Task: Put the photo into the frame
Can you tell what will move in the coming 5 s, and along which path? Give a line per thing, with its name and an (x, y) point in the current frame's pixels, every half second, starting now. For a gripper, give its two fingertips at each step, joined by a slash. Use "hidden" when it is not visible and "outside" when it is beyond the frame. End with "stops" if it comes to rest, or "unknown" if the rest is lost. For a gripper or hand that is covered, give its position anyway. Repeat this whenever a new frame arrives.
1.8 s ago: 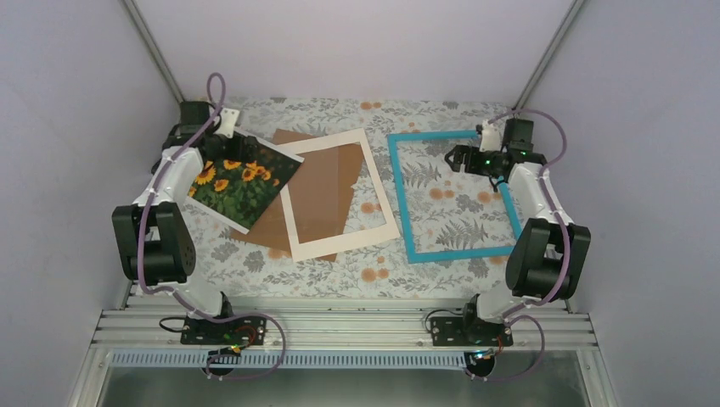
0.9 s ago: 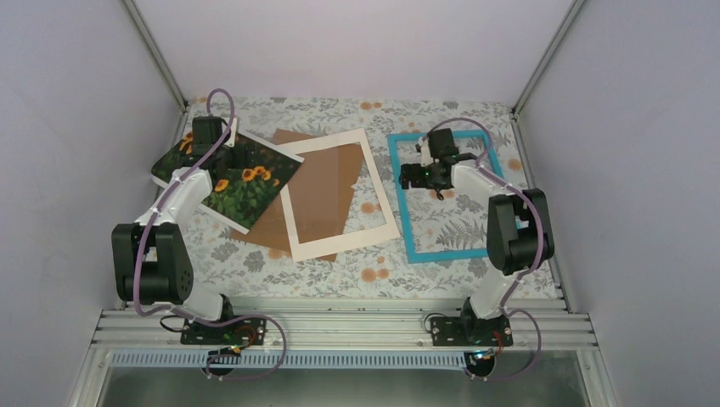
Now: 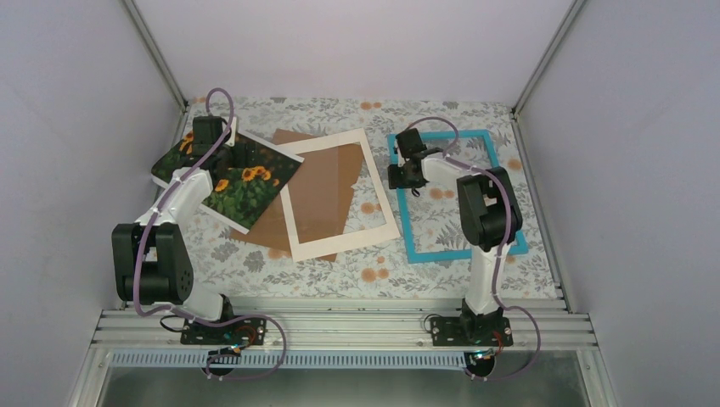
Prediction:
blue and wood picture frame: (452, 193) (453, 190) (445, 116) (426, 66) (403, 56) (397, 57) (390, 57) (378, 61) (396, 125) (399, 154) (397, 169)
robot's left gripper: (219, 146)/(254, 148) (223, 145)/(258, 147) (251, 105)/(283, 111) (312, 68)/(325, 89) (380, 81)/(376, 109) (404, 99)/(400, 112) (394, 98)/(393, 101) (365, 120)/(367, 126) (337, 174)/(334, 180) (335, 180)/(331, 185) (335, 188)/(331, 192)
robot's right gripper: (390, 182)/(405, 181) (396, 176)/(400, 176) (407, 111)/(411, 111) (402, 50)/(404, 48) (403, 27)/(403, 25) (401, 29)/(400, 27) (415, 46)/(420, 34) (503, 44)/(541, 49) (472, 57)/(516, 37) (419, 122)/(441, 103) (430, 125)/(445, 112)

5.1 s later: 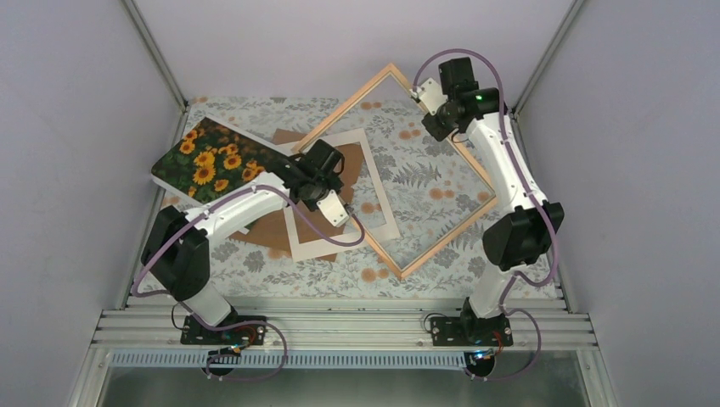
blue and wood picture frame: (397, 171) (399, 170) (422, 165) (447, 185) (439, 199) stops
robot's left gripper: (335, 189)/(330, 193) (338, 188)/(334, 192) (355, 151)/(336, 180) (329, 119)/(335, 156) (312, 150)/(326, 178) (285, 167)/(303, 189) (235, 180)/(256, 194) (214, 199)/(232, 205) (222, 215)/(235, 215) (226, 221)/(235, 219) (214, 229)/(225, 226)
robot's right gripper: (434, 124)/(440, 118) (438, 134)/(452, 123) (466, 140)/(471, 138) (496, 182)/(501, 183) (485, 195)/(498, 198) (446, 155)/(465, 158) (359, 166)/(371, 171) (334, 182)/(347, 190) (339, 196)/(349, 200) (330, 207)/(337, 209) (330, 207)/(336, 209)

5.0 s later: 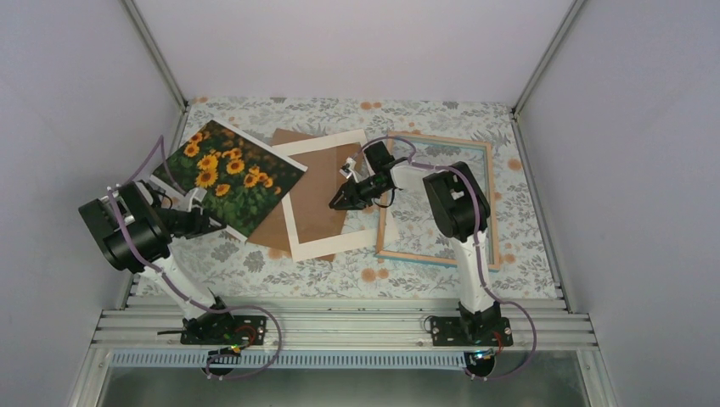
sunflower photo: (229, 177) (240, 162) (239, 160) (239, 158) (238, 156) (232, 150) stops
clear plastic sheet: (291, 187) (292, 183) (294, 182) (295, 181) (296, 179) (301, 175) (303, 172) (306, 169) (328, 164) (371, 158) (399, 150)
robot's left gripper: (215, 229)/(226, 225) (227, 209)/(239, 206) (230, 212)/(237, 208) (232, 209)/(234, 209) (237, 204)/(237, 204) (234, 188)/(234, 188) (238, 192)/(238, 192) (252, 195)/(252, 195) (258, 199)/(258, 194) (266, 187)/(272, 193) (300, 166)/(316, 190)
robot's right gripper: (330, 207)/(336, 209) (330, 207)/(335, 209) (330, 207)/(335, 209) (330, 207)/(335, 209) (335, 200)/(347, 204) (342, 198)/(354, 207) (338, 199)/(347, 211) (337, 189)/(340, 195) (360, 177)/(360, 177) (408, 185)/(409, 185) (433, 200)/(434, 200)

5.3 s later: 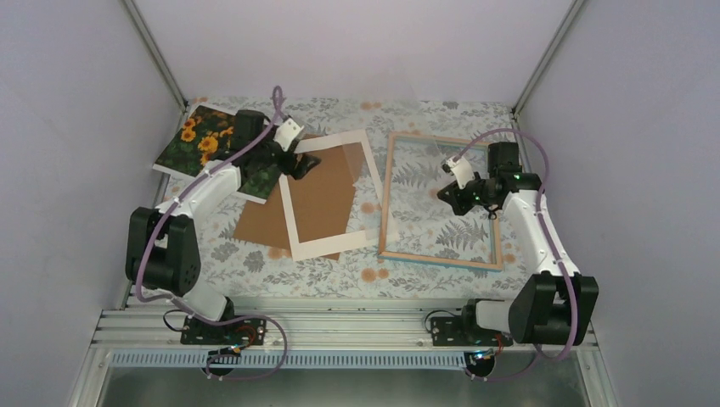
clear plastic sheet: (403, 144) (401, 148) (398, 152) (396, 156) (400, 158) (411, 163) (425, 183) (430, 190) (436, 196) stops
robot's left gripper: (298, 139)/(319, 160) (309, 156)/(322, 157) (338, 178)/(344, 171) (354, 172)/(355, 169) (356, 178)/(356, 177) (364, 178)/(365, 178) (362, 181)/(376, 186) (355, 182)/(372, 189) stops
robot's right gripper: (439, 195)/(440, 195) (431, 175)/(431, 174) (424, 172)/(425, 171) (431, 186)/(432, 185) (432, 185)/(440, 191) (443, 173)/(443, 173) (458, 192)/(458, 193) (469, 198)/(469, 199) (473, 203)/(473, 203) stops

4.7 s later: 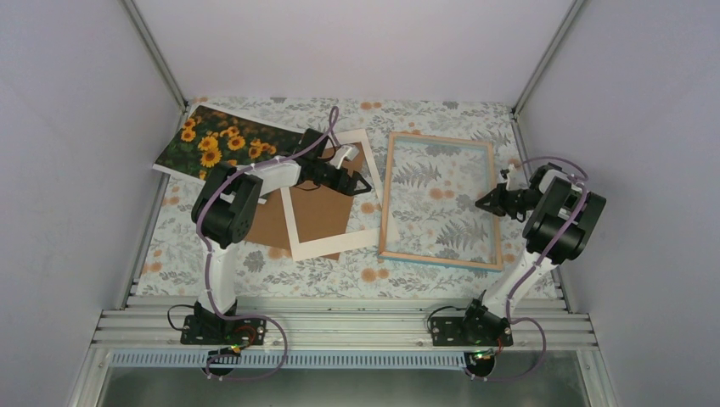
robot's left gripper: (354, 182)/(370, 189) (354, 183)/(370, 189) (354, 184)/(369, 191) (357, 185)/(373, 195) (362, 181)/(377, 192) (363, 170)/(376, 180) stops
robot's right gripper: (478, 205)/(478, 205) (477, 205)/(477, 205) (472, 205)/(472, 205) (470, 207)/(470, 208) (469, 204)/(469, 205) (464, 203)/(464, 204) (462, 197)/(462, 197) (462, 197)/(462, 197) (462, 199)/(462, 199) (458, 199)/(458, 199) (456, 188)/(469, 204)

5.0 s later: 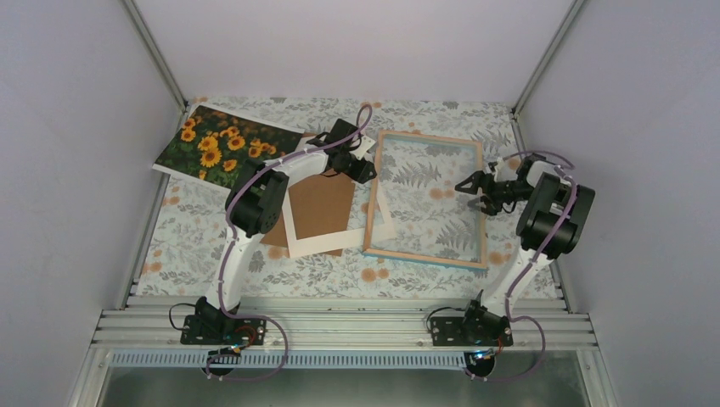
blue and wood picture frame: (428, 199) (428, 199) (428, 199) (428, 199) (428, 199) (428, 199) (428, 199) (425, 198) (418, 199) (414, 199) (410, 199)
white mat border: (331, 191) (331, 191) (331, 191) (331, 191) (331, 191) (331, 191) (331, 191) (329, 187) (321, 178) (314, 154) (307, 130)
brown backing board: (304, 192) (304, 192) (304, 192) (304, 192) (304, 192) (304, 192) (304, 192) (304, 192) (302, 190) (293, 190) (285, 189)
clear plastic sheet: (428, 199) (428, 199) (428, 199) (428, 199) (428, 199) (428, 199) (428, 199) (425, 198) (418, 199) (414, 199) (410, 199)
robot's left gripper: (363, 168)/(375, 176) (362, 168)/(375, 176) (359, 168)/(375, 178) (310, 169)/(328, 179) (279, 209)/(285, 239) (285, 234)/(278, 259) (296, 240)/(291, 253) (300, 239)/(300, 240) (277, 213)/(277, 214) (276, 183)/(276, 184) (273, 137)/(273, 138)
robot's right gripper: (456, 188)/(469, 204) (464, 191)/(485, 205) (458, 201)/(476, 205) (451, 211)/(470, 213) (454, 199)/(473, 199) (455, 195)/(474, 195) (454, 196)/(474, 196) (455, 197)/(475, 197) (466, 200)/(487, 201) (466, 201)/(487, 203) (465, 192)/(485, 194)

